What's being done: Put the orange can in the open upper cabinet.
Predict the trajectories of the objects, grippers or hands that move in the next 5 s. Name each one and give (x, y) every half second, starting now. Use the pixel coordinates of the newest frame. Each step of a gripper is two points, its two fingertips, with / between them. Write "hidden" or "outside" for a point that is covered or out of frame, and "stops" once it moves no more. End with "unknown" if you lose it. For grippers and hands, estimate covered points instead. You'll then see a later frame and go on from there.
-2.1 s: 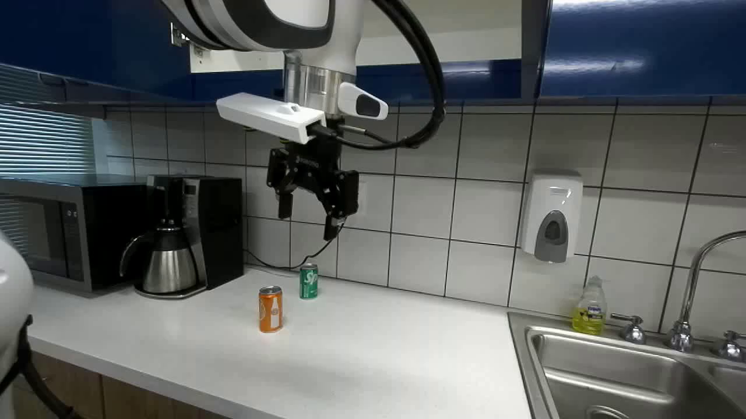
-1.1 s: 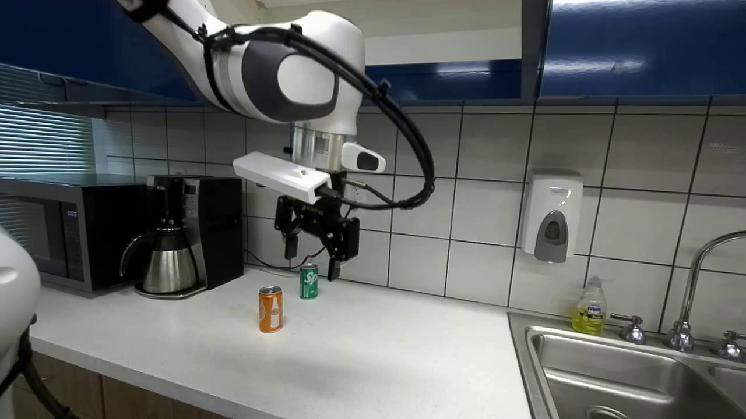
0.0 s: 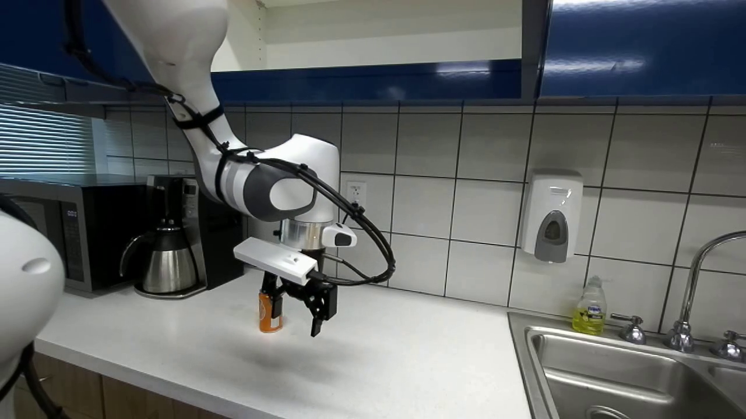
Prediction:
gripper: (315, 333)/(277, 318) (304, 341)/(266, 328) (288, 345)/(249, 334) (279, 342)/(240, 334) (270, 341)/(233, 333) (270, 332)/(235, 324) (272, 325)/(239, 316) (279, 320)/(247, 311) (282, 320)/(251, 311) stops

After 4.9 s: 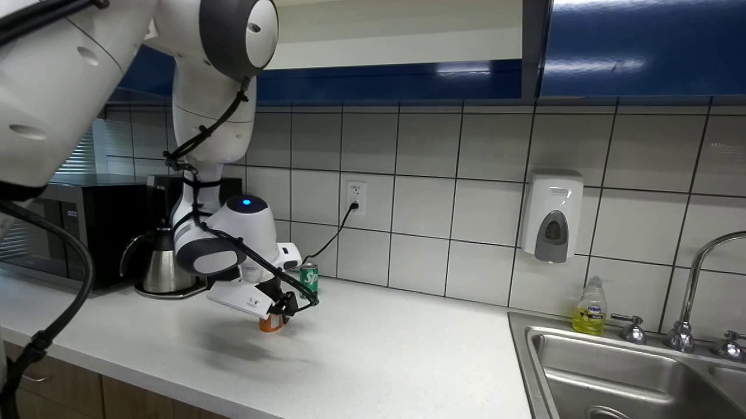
orange can: (270, 310) (272, 308) (274, 306) (274, 306) (274, 306) (272, 305) (275, 306) (281, 309) (285, 294) (283, 269) (286, 248)
gripper: (286, 319)/(255, 311) (291, 316)/(260, 310) (291, 313)/(260, 307) (290, 309)/(258, 303) (288, 304)/(257, 299) (285, 304)/(262, 300) (285, 304)/(264, 300) (295, 309)/(274, 304) (300, 295)/(279, 289) (297, 271)/(276, 265) (301, 251)/(280, 245)

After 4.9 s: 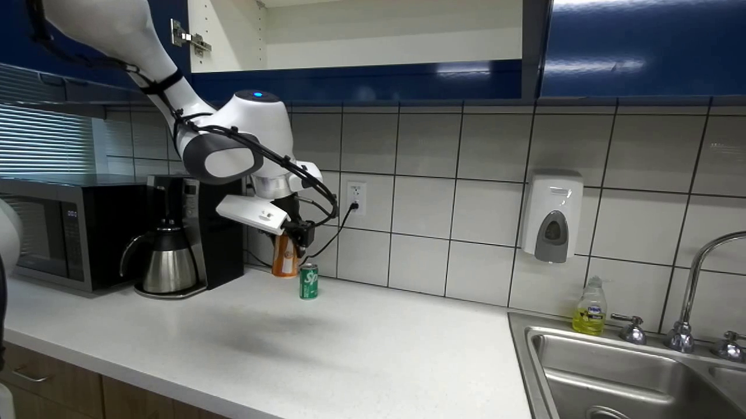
orange can: (286, 251) (286, 225) (286, 198) (286, 167) (283, 115) (279, 70) (284, 51) (288, 37) (295, 33) (301, 34) (306, 36)
gripper: (301, 254)/(279, 248) (307, 232)/(284, 228) (310, 210)/(286, 207) (303, 171)/(278, 168) (302, 121)/(278, 118) (297, 74)/(273, 71) (301, 56)/(278, 53) (304, 41)/(283, 39) (311, 36)/(291, 34) (317, 39)/(298, 38) (322, 40)/(304, 40)

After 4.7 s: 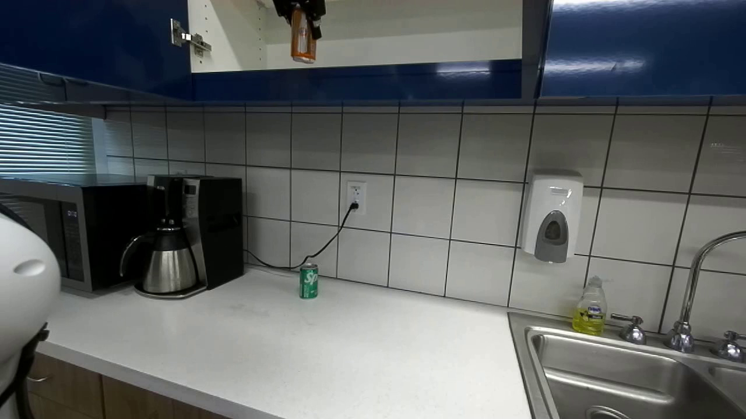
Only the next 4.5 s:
orange can: (303, 35) (309, 37) (315, 39) (320, 48) stops
gripper: (319, 38)/(301, 37) (325, 43)/(308, 42) (330, 43)/(313, 44) (334, 51)/(318, 51) (337, 50)/(313, 51) (336, 39)/(311, 39) (336, 28)/(311, 27) (337, 30)/(310, 31) (328, 50)/(297, 48) (313, 88)/(277, 84)

